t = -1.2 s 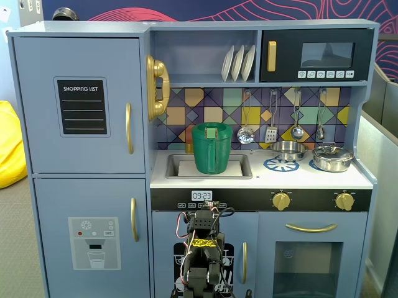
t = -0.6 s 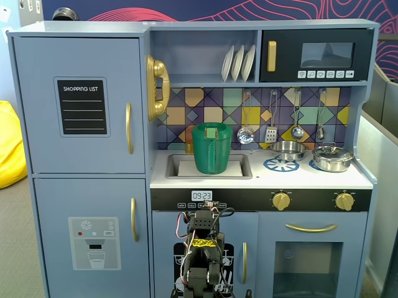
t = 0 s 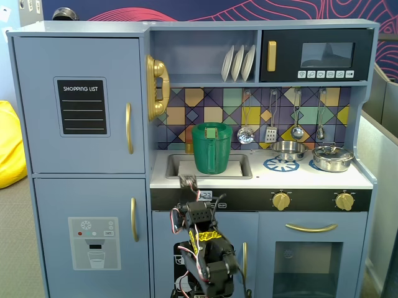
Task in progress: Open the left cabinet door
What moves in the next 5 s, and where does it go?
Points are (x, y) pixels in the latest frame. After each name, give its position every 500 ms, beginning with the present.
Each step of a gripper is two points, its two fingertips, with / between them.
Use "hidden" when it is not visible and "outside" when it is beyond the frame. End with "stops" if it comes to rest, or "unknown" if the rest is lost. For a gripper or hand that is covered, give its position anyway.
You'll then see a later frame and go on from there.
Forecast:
blue cabinet door with shopping list: (82, 106) (82, 106) (82, 106) (80, 107) (78, 110) (77, 110) (74, 112) (67, 114) (59, 117) stops
gripper: (187, 228)/(186, 228) (153, 162)/(152, 162) (141, 138)/(134, 140) (119, 133)/(112, 136) (105, 140)/(100, 144) (135, 144)/(131, 146) (157, 144)/(153, 145) (119, 147)/(116, 149) (146, 159)/(143, 161) (207, 229)/(206, 228) (211, 266)/(211, 266)

